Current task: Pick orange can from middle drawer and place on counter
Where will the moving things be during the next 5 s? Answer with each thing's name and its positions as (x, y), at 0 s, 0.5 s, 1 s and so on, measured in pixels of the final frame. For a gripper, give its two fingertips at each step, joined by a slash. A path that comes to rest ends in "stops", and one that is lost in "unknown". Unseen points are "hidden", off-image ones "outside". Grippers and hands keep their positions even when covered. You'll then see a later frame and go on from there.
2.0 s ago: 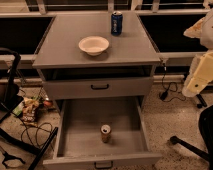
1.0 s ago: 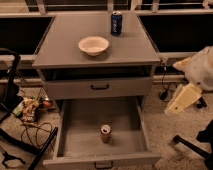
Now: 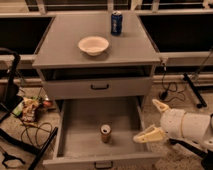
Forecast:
robot gripper: (134, 139)/(153, 101) (132, 132)/(152, 99) (129, 129)/(148, 99) (121, 137)/(139, 106) (115, 140)/(131, 110) (109, 143)/(123, 112) (102, 146)/(114, 116) (99, 144)/(110, 119) (100, 137)/(105, 124) (100, 136)/(104, 123) (100, 133)/(104, 120)

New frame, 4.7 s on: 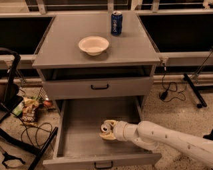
orange can: (106, 132) (107, 131) (106, 116) (104, 95) (103, 74) (93, 61) (84, 47) (76, 36) (73, 29) (70, 22) (63, 26)
robot gripper: (100, 135)/(104, 122) (100, 133)/(104, 119) (99, 118)/(103, 102) (96, 96)/(101, 80) (93, 75)/(99, 57) (83, 60)/(89, 45) (74, 44)/(80, 33) (67, 32)/(72, 23) (64, 24)/(69, 16) (61, 17)/(66, 9) (53, 20)/(59, 13)

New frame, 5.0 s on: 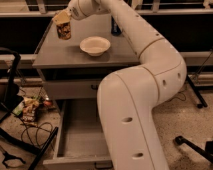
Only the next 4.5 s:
orange can: (63, 26) (62, 32) (62, 34) stops
robot gripper: (53, 20)/(59, 13) (51, 26)/(59, 19) (51, 29)/(59, 22) (51, 29)/(59, 22) (51, 29)/(59, 22) (47, 32)/(66, 19) (48, 28)/(71, 13) (53, 20)/(75, 4) (64, 10)/(84, 1) (73, 3)/(93, 0)

